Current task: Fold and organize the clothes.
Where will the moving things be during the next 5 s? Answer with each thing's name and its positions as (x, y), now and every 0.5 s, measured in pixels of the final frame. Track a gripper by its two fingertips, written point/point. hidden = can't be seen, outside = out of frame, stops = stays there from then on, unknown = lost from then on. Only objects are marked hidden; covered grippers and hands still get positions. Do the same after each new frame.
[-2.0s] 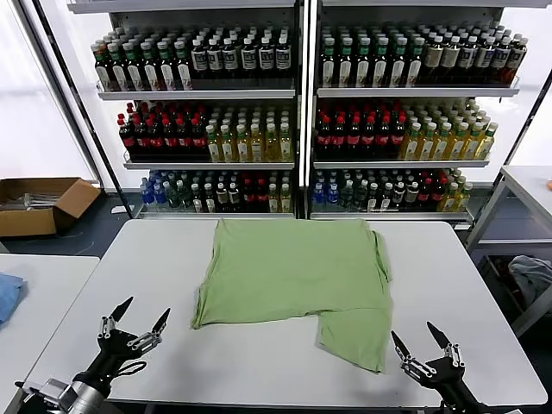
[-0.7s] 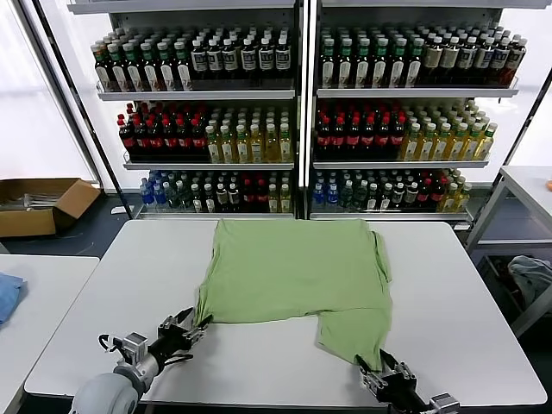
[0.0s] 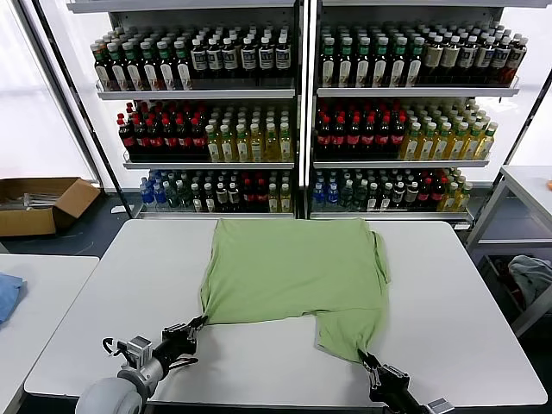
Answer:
green T-shirt: (298, 278) (299, 283) (301, 295) (301, 294) (300, 284) (298, 274) (298, 274) (298, 274) (299, 279) (299, 294) (295, 324)
robot's left gripper: (205, 317)/(206, 318) (202, 317)/(204, 317) (197, 332)/(199, 333) (199, 318)/(201, 319) (202, 287)/(203, 287) (196, 278)/(204, 279) (180, 288)/(206, 292) (188, 298)/(210, 302) (201, 305)/(206, 306) (191, 330)/(193, 330) (176, 364)/(182, 365)
robot's right gripper: (360, 347)/(358, 347) (371, 361)/(368, 362) (379, 378)/(376, 379) (384, 325)/(381, 326) (379, 277)/(377, 277) (374, 264)/(362, 266) (400, 294)/(369, 300) (395, 315)/(378, 317) (389, 319)/(387, 319) (396, 341)/(393, 341) (408, 366)/(398, 368)

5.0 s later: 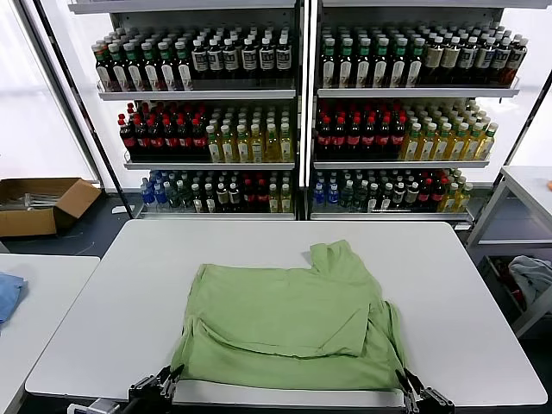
green T-shirt: (295, 324) (295, 326) (295, 326) (295, 326) (295, 326) (295, 326) (295, 326) (295, 324) (293, 327) (292, 340) (291, 348)
robot's left gripper: (176, 364)/(182, 365) (156, 326)/(182, 332) (178, 280)/(205, 290) (188, 257)/(212, 265) (192, 262)/(212, 268) (204, 275)/(211, 277) (210, 275)/(211, 275) (207, 264)/(208, 264) (201, 267)/(202, 268) (190, 303)/(192, 304) (181, 317)/(188, 320)
robot's right gripper: (408, 366)/(398, 368) (424, 295)/(394, 301) (393, 251)/(367, 258) (369, 239)/(346, 244) (357, 242)/(334, 248) (342, 244)/(332, 247) (336, 238)/(334, 238) (346, 230)/(344, 231) (369, 249)/(368, 249) (395, 302)/(393, 302) (407, 319)/(397, 321)

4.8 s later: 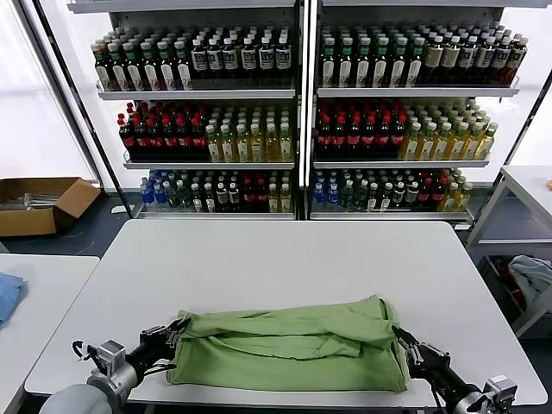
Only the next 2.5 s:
green T-shirt: (291, 348) (291, 348) (291, 348) (291, 348) (262, 347) (190, 337)
robot's left gripper: (187, 318)/(189, 319) (164, 309)/(183, 314) (158, 333)/(194, 334) (175, 347)/(194, 347) (176, 348)/(179, 348) (80, 314)/(82, 314)
robot's right gripper: (395, 326)/(392, 327) (445, 299)/(423, 302) (480, 305)/(446, 305) (484, 304)/(450, 304) (484, 302)/(450, 301) (480, 298)/(445, 298)

